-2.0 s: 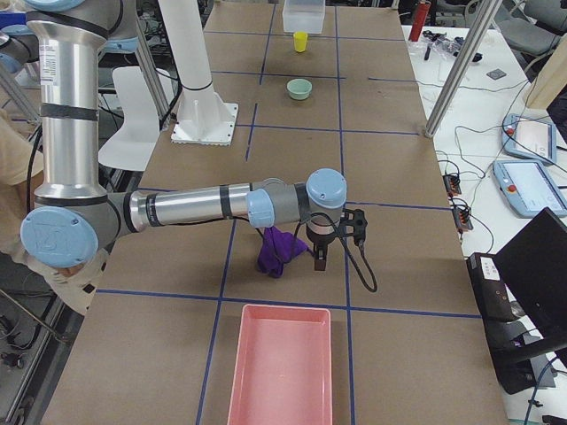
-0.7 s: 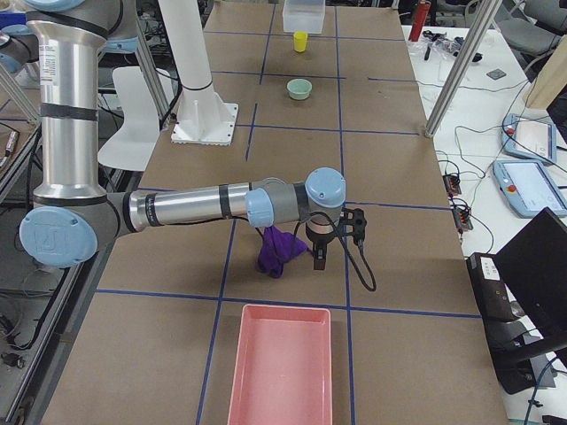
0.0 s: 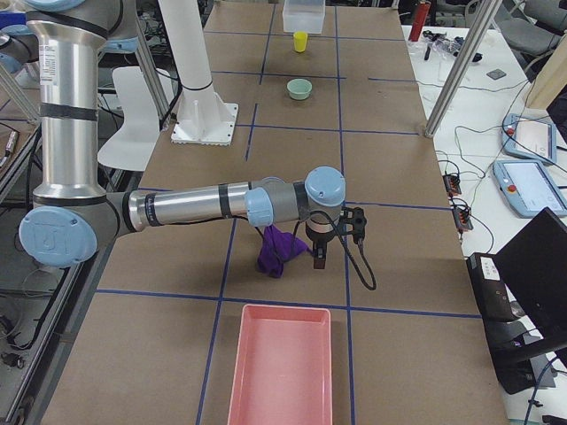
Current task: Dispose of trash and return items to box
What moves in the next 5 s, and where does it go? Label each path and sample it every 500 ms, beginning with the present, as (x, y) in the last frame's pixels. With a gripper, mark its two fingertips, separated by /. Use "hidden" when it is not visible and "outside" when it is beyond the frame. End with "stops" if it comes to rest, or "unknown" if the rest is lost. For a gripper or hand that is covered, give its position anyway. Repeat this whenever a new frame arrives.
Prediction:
yellow cup: (300, 42) (300, 42) (300, 42) (300, 42) (300, 42) (300, 42) (300, 42) (304, 38) (312, 31) (317, 21) (321, 11)
robot's left gripper: outside (318, 15)/(312, 20) (313, 24)/(308, 31) (307, 31)/(301, 37) (303, 35)/(297, 42) (302, 39)/(296, 45) (301, 44)/(301, 44) (305, 41)/(304, 41) (313, 34)/(313, 34) (320, 27)/(320, 27) (327, 10)/(327, 10)
robot's right gripper: (319, 235)/(319, 264) (320, 234)/(320, 262) (320, 234)/(320, 263) (321, 232)/(321, 260) (321, 231)/(321, 260) (321, 232)/(321, 261) (322, 230)/(322, 259) (322, 224)/(323, 253) (318, 215)/(321, 242) (314, 207)/(315, 233) (312, 203)/(312, 229)

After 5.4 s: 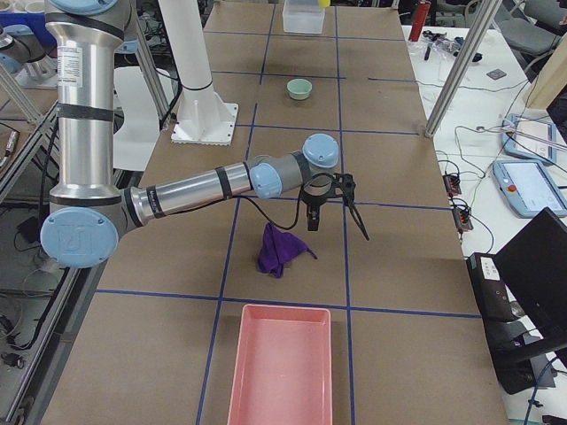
purple cloth: (280, 251) (280, 251) (280, 251) (280, 251) (280, 251) (280, 251) (280, 251) (280, 251) (280, 251) (288, 246) (301, 238)
yellow cup: (324, 2) (314, 4) (304, 7) (303, 11) (302, 15) (301, 17) (301, 18) (301, 18) (301, 18) hidden hidden
robot's left gripper: outside (309, 5)/(309, 5) (303, 8)/(303, 8) (301, 14)/(301, 14) (300, 18)/(300, 19) (306, 15)/(304, 18) (318, 6)/(316, 11) (325, 4)/(323, 8) (326, 18)/(325, 22) (316, 37)/(315, 42) (306, 57)/(306, 64)
robot's right gripper: (311, 203)/(311, 228) (311, 203)/(312, 228) (311, 203)/(311, 228) (310, 203)/(310, 228) (308, 201)/(309, 226) (301, 200)/(301, 224) (289, 208)/(288, 230) (278, 217)/(276, 237) (273, 226)/(271, 242) (273, 230)/(273, 232) (288, 216)/(288, 217)

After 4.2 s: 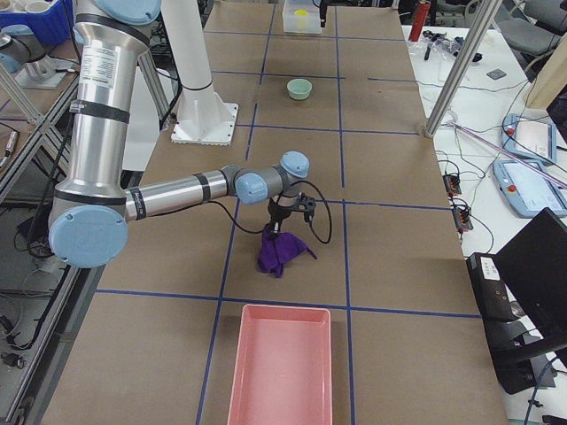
purple cloth: (280, 251) (293, 243) (307, 235) (320, 228) (319, 251) (307, 299) (293, 348) (286, 375) (285, 378) stops
pale green bowl: (299, 89) (299, 89) (299, 89) (299, 89) (299, 89) (301, 86) (304, 83) (309, 70) (316, 46) (324, 22) hidden
robot's left gripper: (323, 27)/(322, 31) (311, 44)/(310, 50) (305, 65)/(305, 72) (303, 77)/(304, 85) (300, 83)/(300, 91) (300, 88)/(300, 90) (300, 86)/(300, 86) (308, 72)/(309, 72) (325, 45)/(325, 45) (329, 19)/(329, 19) outside
robot's right gripper: (272, 231)/(271, 239) (277, 224)/(277, 225) (296, 211)/(296, 212) (312, 209)/(312, 210) (308, 239)/(308, 240) (297, 292)/(297, 294) (282, 336)/(282, 337) (279, 358)/(278, 375) (285, 333)/(283, 370) (308, 286)/(308, 320) (315, 258)/(317, 289)

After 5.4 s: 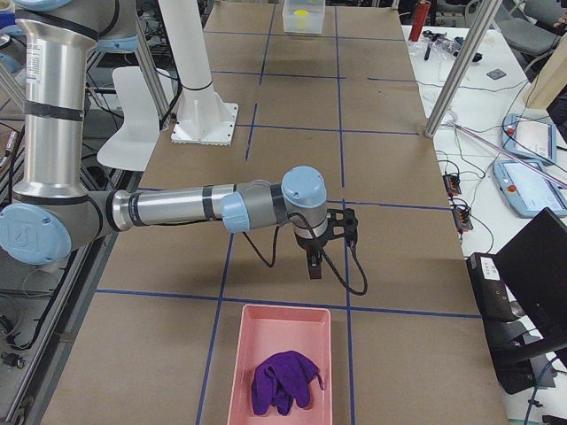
robot's left gripper: outside (308, 3)/(308, 3) (305, 0)/(305, 1) (301, 2)/(301, 2) (302, 1)/(300, 4) outside outside outside outside stops
robot's right gripper: (316, 245)/(317, 275) (315, 241)/(317, 271) (313, 241)/(314, 271) (308, 239)/(309, 269) (308, 239)/(309, 269) (308, 238)/(309, 268) (310, 236)/(311, 265) (310, 233)/(311, 262) (308, 234)/(309, 263) stops

